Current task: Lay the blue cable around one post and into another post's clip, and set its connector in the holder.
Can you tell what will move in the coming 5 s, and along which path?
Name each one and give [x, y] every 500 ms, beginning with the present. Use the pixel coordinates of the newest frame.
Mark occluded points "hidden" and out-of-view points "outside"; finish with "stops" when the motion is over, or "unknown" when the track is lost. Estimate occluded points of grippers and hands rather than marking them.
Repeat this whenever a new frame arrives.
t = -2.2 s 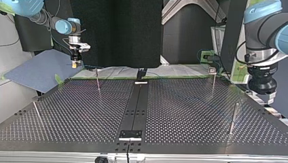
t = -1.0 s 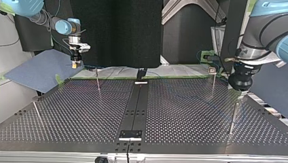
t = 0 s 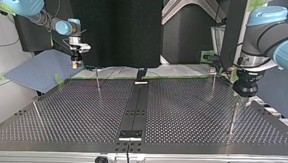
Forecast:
robot's left gripper: [242, 99] [245, 95] [247, 94] [247, 94] [220, 89] [199, 78] [186, 79] [175, 79] [159, 81] [144, 74] [127, 64]

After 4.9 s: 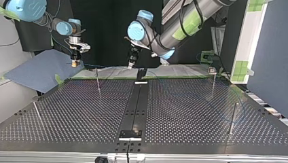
robot's left gripper: [131, 66] [120, 58] [129, 61] [137, 59] [139, 56] [136, 60] [137, 61] [136, 65] [138, 67] stops

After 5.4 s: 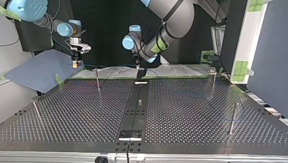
blue cable: [181, 92] [181, 92] [178, 90] [175, 88] [172, 87] [171, 87] [170, 88] [170, 89] stops
robot's left gripper: [138, 68] [137, 68] [133, 66] [126, 66] [121, 65] [118, 64] [116, 64] [117, 67] [118, 69] [115, 67] [115, 70]
robot's right gripper: [77, 65] [77, 65] [74, 65] [66, 67] [61, 69] [57, 67] [56, 67] [56, 67] [55, 67] stops

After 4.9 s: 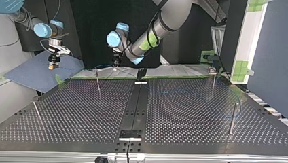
robot's left gripper: [115, 70] [116, 69] [118, 71] [120, 70] [121, 71] [122, 72] [122, 71] [124, 75] [123, 75] [122, 74] [112, 68]
robot's right gripper: [54, 67] [54, 67] [55, 67] [55, 67] [58, 69] [57, 69] [59, 68] [59, 69] [58, 70] [59, 71] [62, 71]

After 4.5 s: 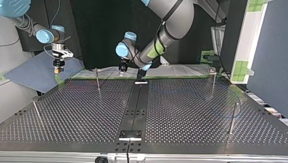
robot's left gripper: [122, 74] [112, 68] [106, 63] [106, 64] [107, 64] [107, 64] [109, 64] [109, 64] [109, 63] [110, 65] [111, 70]
robot's right gripper: [59, 71] [62, 71] [63, 72] [63, 72] [64, 72] stops

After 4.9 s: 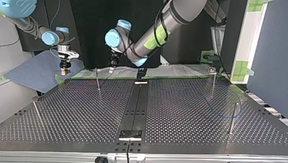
robot's left gripper: [111, 70] [114, 74] [115, 75] [117, 74] [126, 72] [133, 66] [144, 54] [153, 45] [155, 38] [162, 33] [170, 24]
robot's right gripper: [66, 72] [67, 73] [69, 73] [69, 73] [69, 73] [70, 73] [70, 74] [68, 75] [66, 80] [64, 82] [61, 83]

